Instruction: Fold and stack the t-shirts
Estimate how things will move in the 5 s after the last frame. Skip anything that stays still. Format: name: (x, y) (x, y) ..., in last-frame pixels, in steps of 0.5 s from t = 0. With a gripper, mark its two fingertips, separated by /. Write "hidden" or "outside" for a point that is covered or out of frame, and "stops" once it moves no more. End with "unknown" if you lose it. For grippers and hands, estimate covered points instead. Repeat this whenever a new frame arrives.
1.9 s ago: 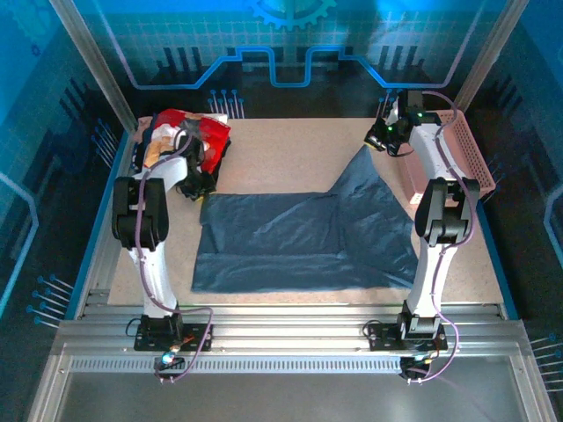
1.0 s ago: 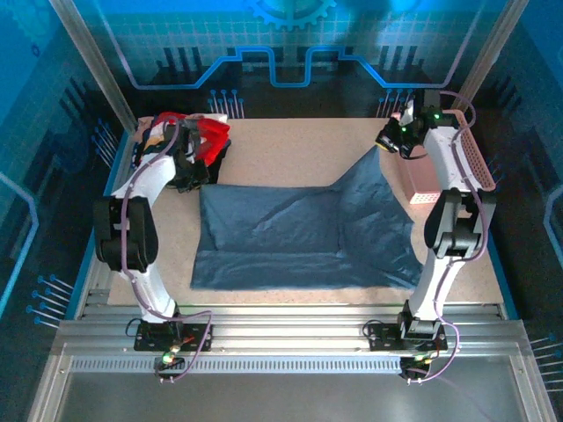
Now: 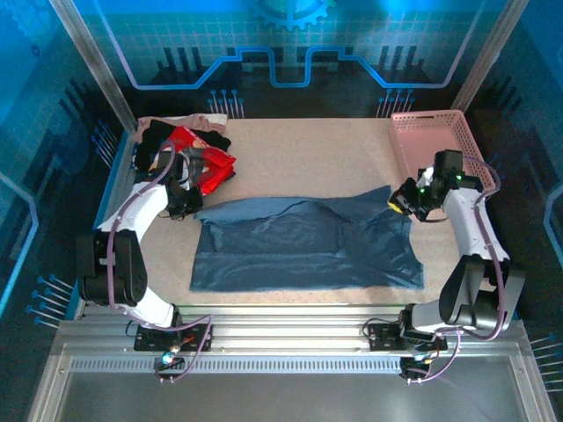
robot's left gripper: (197, 208)/(197, 208) (197, 210)/(197, 210) (200, 212)/(201, 212) (191, 215)/(206, 209) (187, 205)/(204, 198) (195, 200)/(210, 190) (196, 185)/(211, 174) (198, 222)/(213, 213) (201, 227)/(213, 220) (204, 225)/(204, 225) (198, 214)/(198, 214)

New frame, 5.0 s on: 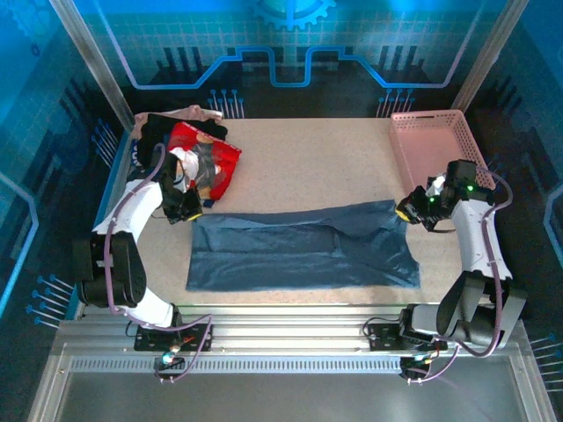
robot's left gripper: (198, 214)/(198, 214) (196, 224)/(201, 222) (195, 231)/(203, 227) (202, 235)/(202, 234) (199, 241)/(199, 241) (195, 243)/(195, 242) (194, 247)/(194, 247) (192, 249)/(193, 249) (192, 250)/(192, 250) (188, 254)/(195, 250) (214, 216)/(235, 208)
robot's right gripper: (397, 211)/(397, 211) (395, 219)/(396, 219) (395, 220)/(395, 221) (395, 221)/(396, 221) (396, 223)/(396, 224) (401, 231)/(401, 232) (402, 239)/(403, 239) (395, 260)/(395, 261) (395, 266)/(395, 266) (395, 269)/(395, 270) (397, 247)/(409, 265)

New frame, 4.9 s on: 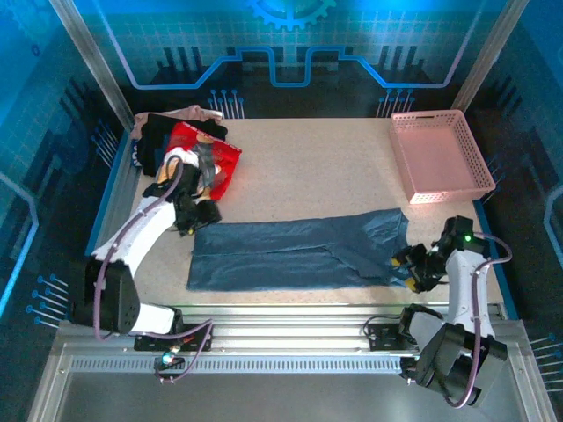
robot's left gripper: (194, 229)/(215, 220) (289, 242)/(305, 235) (300, 259)/(315, 251) (298, 261)/(314, 254) (306, 266)/(322, 261) (317, 268)/(333, 263) (333, 268)/(345, 264) (321, 269)/(334, 266) (327, 269)/(337, 266) (333, 264)/(334, 263) (333, 259)/(334, 259)
robot's right gripper: (394, 263)/(404, 280) (354, 236)/(372, 239) (350, 264)/(366, 262) (356, 265)/(358, 265) (348, 252)/(349, 252) (344, 253)/(353, 258) (370, 264)/(382, 273) (368, 268)/(380, 275) (362, 282)/(373, 288) (367, 282)/(367, 283) (364, 274)/(375, 280)

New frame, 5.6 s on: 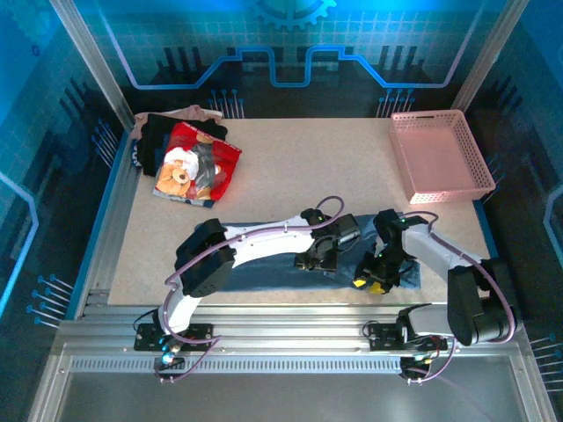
blue t-shirt: (306, 253) (306, 253) (306, 253) (306, 253) (306, 253) (305, 253) (304, 253) (303, 253) (303, 253) (293, 242) (279, 224)
robot's left gripper: (305, 265)/(325, 268) (288, 271)/(308, 268) (278, 272)/(298, 268) (275, 269)/(295, 264) (308, 257)/(326, 253) (302, 265)/(320, 259) (302, 265)/(320, 259) (273, 241)/(292, 233) (210, 252)/(229, 243) (212, 251)/(218, 249) (220, 263)/(227, 260)
robot's right gripper: (358, 284)/(370, 290) (363, 286)/(363, 287) (372, 280)/(373, 280) (374, 268)/(385, 273) (376, 258)/(386, 263) (389, 244)/(390, 244) (391, 244)/(401, 249) (380, 209)/(401, 220) (368, 257)/(375, 259) (365, 254)/(366, 255) (340, 189)/(341, 190)

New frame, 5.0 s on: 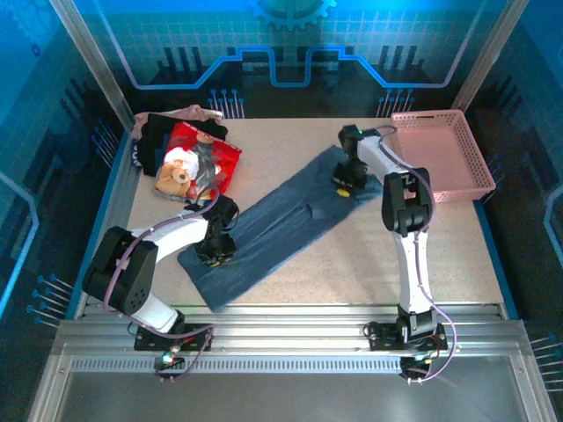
blue t-shirt: (277, 224) (305, 214) (310, 213) (312, 212) (314, 211) (313, 211) (315, 210) (316, 202) (316, 192) (316, 183) (316, 181)
robot's left gripper: (218, 262)/(225, 259) (278, 263)/(286, 261) (294, 265)/(310, 258) (264, 278)/(280, 271) (268, 282)/(283, 276) (268, 285)/(280, 280) (285, 284)/(285, 284) (292, 271)/(292, 271) (289, 207)/(289, 207) (287, 192)/(287, 191) (287, 185)/(290, 182)
robot's right gripper: (342, 195)/(344, 195) (320, 151)/(328, 156) (326, 133)/(342, 142) (336, 263)/(354, 272) (339, 291)/(356, 299) (338, 295)/(347, 299) (340, 289)/(341, 289) (343, 275)/(344, 275) (345, 212)/(346, 212) (347, 196)/(347, 196) (342, 185)/(346, 189)

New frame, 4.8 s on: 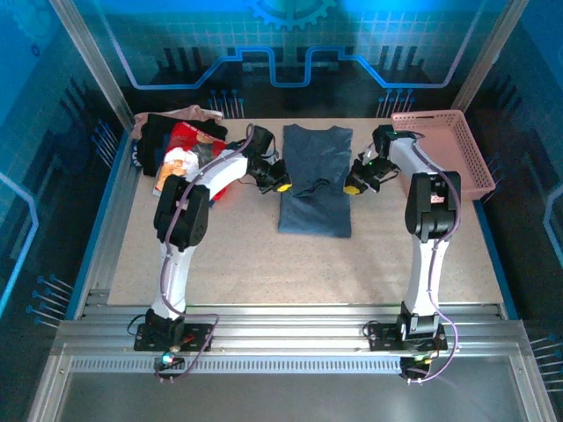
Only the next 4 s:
blue t-shirt: (316, 181) (315, 180) (315, 180) (314, 181) (314, 181) (311, 189) (314, 218) (311, 212) (312, 209)
robot's left gripper: (288, 186)/(288, 186) (278, 148)/(289, 135) (257, 196)/(271, 185) (275, 230)/(289, 221) (286, 218)/(287, 217) (279, 228)/(279, 228) (278, 252)/(278, 252) (278, 202)/(278, 202) (285, 189)/(286, 189)
robot's right gripper: (345, 190)/(345, 191) (351, 140)/(358, 154) (348, 195)/(359, 209) (337, 228)/(348, 241) (339, 229)/(339, 229) (347, 230)/(348, 230) (351, 255)/(352, 255) (350, 205)/(351, 205) (351, 201)/(352, 201)

